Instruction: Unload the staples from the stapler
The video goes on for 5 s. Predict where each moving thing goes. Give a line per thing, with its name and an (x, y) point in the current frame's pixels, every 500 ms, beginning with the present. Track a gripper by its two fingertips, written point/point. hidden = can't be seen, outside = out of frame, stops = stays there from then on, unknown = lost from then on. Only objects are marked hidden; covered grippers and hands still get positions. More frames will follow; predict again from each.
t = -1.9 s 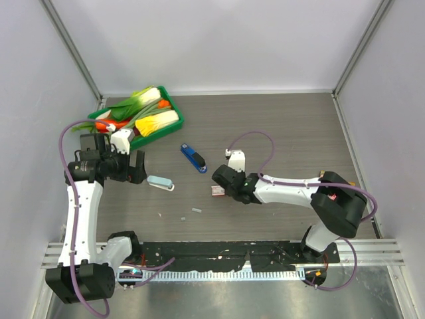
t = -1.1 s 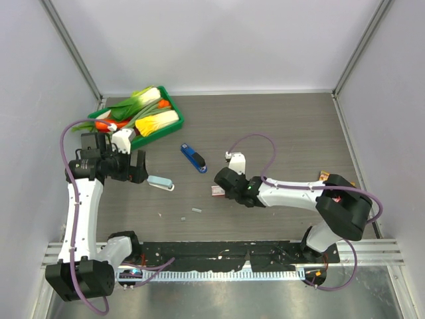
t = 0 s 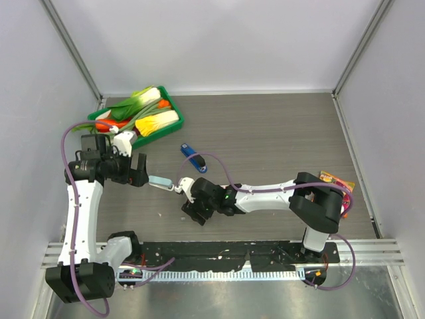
strip of silver staples: hidden hidden hidden (178, 179) (176, 178) (174, 177) (175, 177) (173, 180) (171, 182) (170, 182) (167, 182)
robot's left gripper: (126, 173)/(148, 179) (127, 173)/(149, 179) (130, 168)/(151, 176) (146, 149)/(161, 173) (158, 154)/(164, 174) (168, 168)/(170, 178) (171, 171)/(171, 177) (171, 171)/(172, 176) (171, 172)/(171, 177) (171, 175)/(171, 178) (169, 176)/(169, 179)
robot's right gripper: (194, 219)/(201, 205) (197, 215)/(201, 206) (198, 211)/(200, 209) (190, 184)/(192, 183) (179, 181)/(180, 181) (179, 181)/(178, 182) (179, 181)/(179, 182) (177, 184)/(177, 185) (175, 185)/(175, 186) (174, 185)/(174, 186) (173, 179)/(175, 183)

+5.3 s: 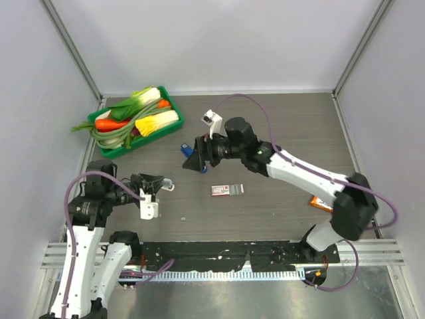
strip of silver staples: (165, 182) (164, 190) (166, 194) (167, 197) (167, 197) (167, 197) (167, 198) hidden hidden hidden hidden
robot's left gripper: (164, 179)/(164, 183) (164, 189)/(164, 193) (167, 194)/(167, 198) (167, 196)/(167, 200) (167, 197)/(168, 201) (167, 198)/(167, 202) (167, 198)/(167, 202) (167, 198)/(167, 202) (167, 199)/(167, 203) (166, 186)/(169, 207) (165, 177)/(171, 198)
robot's right gripper: (183, 167)/(195, 159) (184, 198)/(190, 176) (175, 206)/(177, 184) (170, 204)/(171, 186) (169, 202)/(169, 189) (169, 203)/(169, 193) (168, 204)/(169, 194) (166, 201)/(167, 193) (167, 201)/(167, 196) (173, 198)/(173, 193) (204, 185)/(206, 182)

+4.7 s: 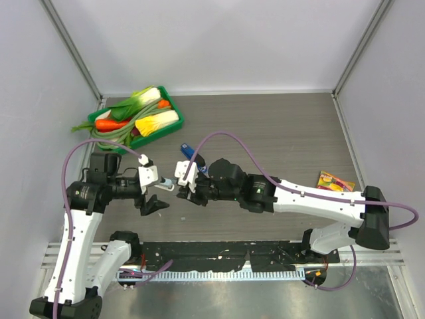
robot's left gripper: (166, 181)/(170, 204) (164, 173)/(172, 193) (162, 173)/(172, 188) (161, 174)/(171, 187) (161, 175)/(170, 188) (161, 176)/(170, 189) (160, 176)/(170, 190) (161, 178)/(170, 191) (160, 178)/(170, 191) (161, 178)/(170, 191) (168, 181)/(176, 193)
robot's right gripper: (178, 194)/(179, 190) (219, 186)/(222, 184) (235, 185)/(238, 184) (234, 184)/(238, 184) (236, 189)/(239, 188) (235, 189)/(238, 188) (235, 189)/(238, 188) (236, 189)/(239, 188) (234, 188)/(238, 187) (232, 189)/(235, 188) (231, 187)/(234, 187)

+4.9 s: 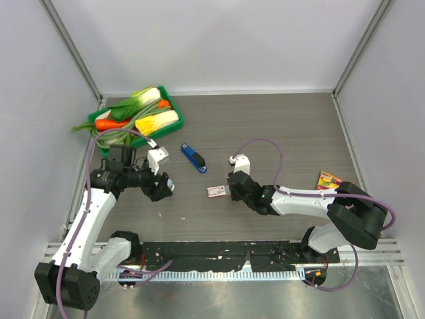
robot's left gripper: (164, 180)/(173, 193) (182, 181)/(189, 193) (194, 182)/(200, 193) (198, 180)/(204, 192) (202, 178)/(208, 190) (201, 179)/(208, 191) (203, 184)/(208, 196) (202, 181)/(207, 193) (211, 163)/(218, 174) (213, 166)/(220, 176) (216, 170)/(223, 181)

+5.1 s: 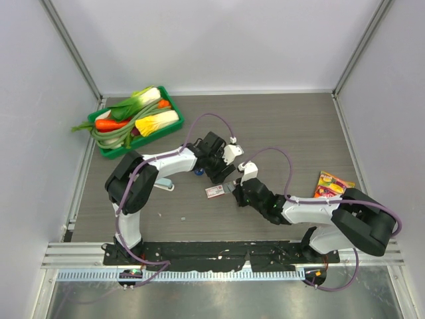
robot's left gripper: (216, 170)/(223, 181) (217, 171)/(223, 182) (218, 172)/(224, 183) (218, 172)/(223, 183) (218, 172)/(223, 183) (210, 158)/(217, 174) (196, 185)/(199, 200) (200, 185)/(204, 201) (201, 184)/(204, 200) (200, 184)/(202, 197) (203, 183)/(205, 194)
robot's right gripper: (234, 191)/(235, 191) (234, 192)/(234, 192) (231, 190)/(232, 190) (230, 189)/(230, 189) (231, 189)/(231, 189) (238, 180)/(242, 180) (233, 184)/(238, 183) (232, 185)/(234, 185) stops

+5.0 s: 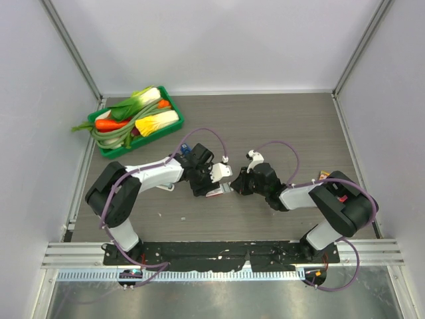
red and white staple box: (220, 189) (221, 189) (223, 189) (226, 190) (230, 193) (226, 194) stops
robot's left gripper: (203, 183)/(205, 194) (208, 182)/(211, 193) (212, 182)/(214, 193) (213, 181)/(216, 194) (214, 180)/(217, 193) (221, 176)/(225, 189) (221, 179)/(224, 192) (221, 180)/(224, 192) (210, 166)/(215, 181) (205, 180)/(208, 194) (211, 180)/(214, 194)
robot's right gripper: (231, 185)/(232, 185) (229, 186)/(230, 186) (227, 184)/(231, 183) (230, 184)/(238, 184) (240, 190)/(240, 190) (232, 190)/(237, 190) (230, 190)/(236, 190) (238, 192)/(241, 192) (235, 193)/(236, 193) stops

